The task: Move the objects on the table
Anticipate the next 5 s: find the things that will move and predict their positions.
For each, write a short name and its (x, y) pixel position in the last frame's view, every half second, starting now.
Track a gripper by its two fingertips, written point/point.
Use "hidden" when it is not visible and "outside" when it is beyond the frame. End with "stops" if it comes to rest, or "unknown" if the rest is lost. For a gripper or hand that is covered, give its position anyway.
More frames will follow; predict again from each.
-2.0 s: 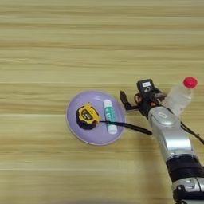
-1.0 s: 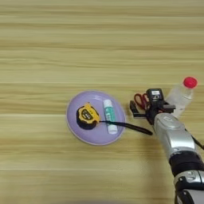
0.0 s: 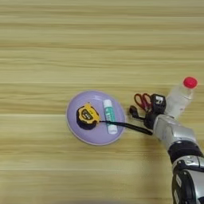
red-handled scissors: (147, 111) (146, 111) (143, 111) (142, 111) (140, 111) stops
black robot gripper: (131, 107)/(155, 116) (127, 105)/(148, 117) (124, 103)/(145, 117) (123, 103)/(143, 116) (121, 101)/(144, 113) (120, 97)/(147, 104) (113, 101)/(141, 100) (102, 110)/(129, 99) (104, 115)/(130, 106) (101, 120)/(126, 110) (105, 120)/(123, 112)

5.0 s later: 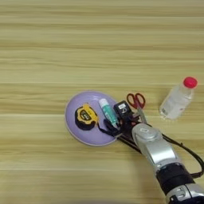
purple plate: (94, 118) (92, 121) (89, 117) (88, 116) stops
yellow and black tape measure: (86, 118) (84, 120) (80, 115) (80, 114) stops
green and white glue stick: (110, 114) (109, 111) (108, 107) (109, 104) (109, 100) (119, 96) (125, 99) (125, 105) (123, 108) (123, 108) (125, 107)
black robot gripper: (105, 120)/(123, 112) (110, 118)/(118, 113) (110, 117)/(118, 113) (109, 113)/(117, 109) (108, 109)/(117, 105) (118, 105)/(127, 102) (125, 108)/(133, 104) (125, 114)/(133, 110) (123, 117)/(131, 113) (122, 117)/(132, 113) (121, 117)/(135, 111)

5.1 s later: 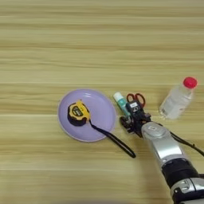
black robot gripper: (121, 117)/(136, 111) (117, 113)/(144, 105) (116, 101)/(144, 91) (127, 84)/(158, 76) (138, 67)/(171, 62) (165, 66)/(202, 64) (169, 75)/(202, 78) (167, 80)/(202, 84) (165, 85)/(199, 91) (165, 88)/(196, 94) (168, 88)/(193, 93)

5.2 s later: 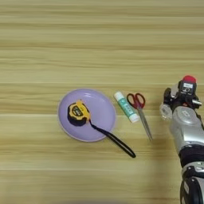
clear bottle with red cap: (177, 98) (166, 94) (165, 86) (147, 79) (123, 82) (112, 88) (105, 92) (104, 97) stops
black robot gripper: (169, 88)/(192, 93) (158, 85)/(182, 89) (156, 76)/(181, 79) (137, 71)/(162, 71) (114, 75)/(138, 71) (102, 82)/(126, 76) (95, 87)/(118, 80) (94, 92)/(117, 85) (93, 95)/(116, 86) (92, 96)/(116, 85) (91, 96)/(116, 85)

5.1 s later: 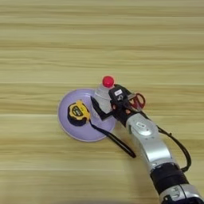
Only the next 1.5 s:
black robot gripper: (91, 97)/(116, 84) (90, 88)/(116, 75) (90, 79)/(116, 66) (89, 74)/(116, 60)

